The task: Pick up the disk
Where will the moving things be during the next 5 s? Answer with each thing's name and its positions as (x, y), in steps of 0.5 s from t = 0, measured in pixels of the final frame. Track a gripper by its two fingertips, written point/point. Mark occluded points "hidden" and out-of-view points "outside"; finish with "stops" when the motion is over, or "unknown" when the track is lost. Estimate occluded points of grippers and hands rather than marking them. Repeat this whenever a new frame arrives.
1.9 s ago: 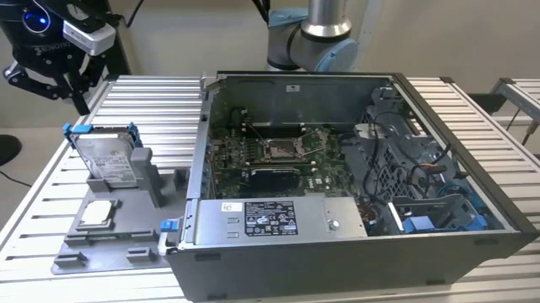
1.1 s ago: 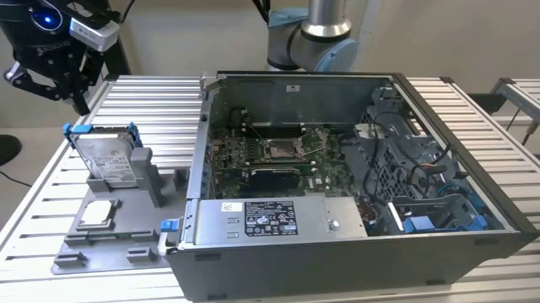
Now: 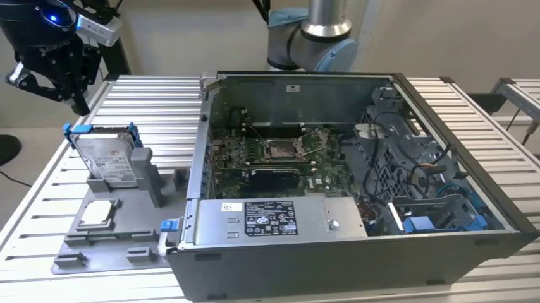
black two-finger gripper: (82, 114)/(86, 113) (82, 115)/(86, 113) (82, 116)/(85, 113) (82, 116)/(84, 114) (81, 117)/(83, 115) (79, 118)/(82, 116) (78, 120)/(80, 117) (76, 121)/(79, 118) (76, 122)/(78, 119) (75, 123)/(79, 118) (73, 125)/(81, 114)

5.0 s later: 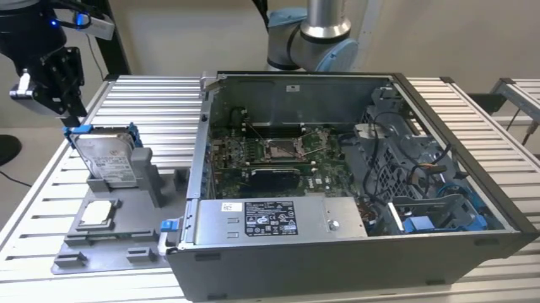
black two-finger gripper: (73, 125)/(81, 114) (70, 128)/(84, 108) (68, 129)/(86, 102) (69, 131)/(88, 102) (71, 134)/(89, 105) (73, 138)/(91, 109) (76, 142)/(93, 114) (78, 146)/(95, 118) (81, 149)/(97, 122) (84, 153)/(100, 126) (86, 157)/(101, 130)

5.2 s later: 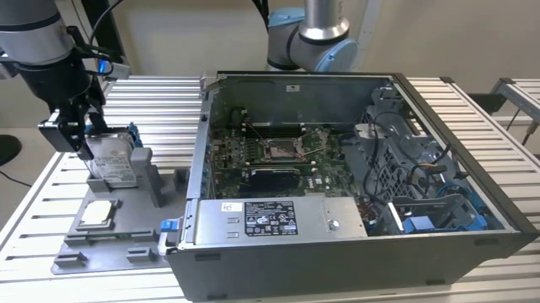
black two-finger gripper: (87, 159)/(102, 132) (89, 163)/(104, 136) (90, 165)/(105, 139) (91, 167)/(105, 141) (93, 168)/(106, 142) (93, 169)/(107, 143) (93, 169)/(107, 144) (94, 169)/(107, 146) (95, 167)/(106, 148) stops

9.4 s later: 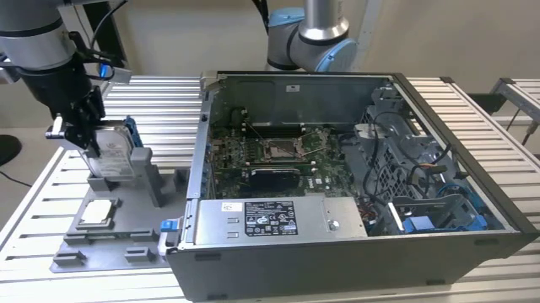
hard disk in blue caddy: (107, 150) (104, 142) (100, 134) (97, 126) (93, 114) (89, 102) (84, 90) (78, 76) (72, 62) (68, 51) (69, 49)
black two-finger gripper: (94, 157)/(98, 148) (89, 149)/(94, 140) (85, 141)/(90, 132) (80, 131)/(85, 123) (72, 119)/(78, 111) (65, 107)/(71, 98) (58, 94)/(64, 86) (50, 80)/(56, 71) (41, 65)/(48, 56) (34, 52)/(42, 43) (35, 50)/(43, 42)

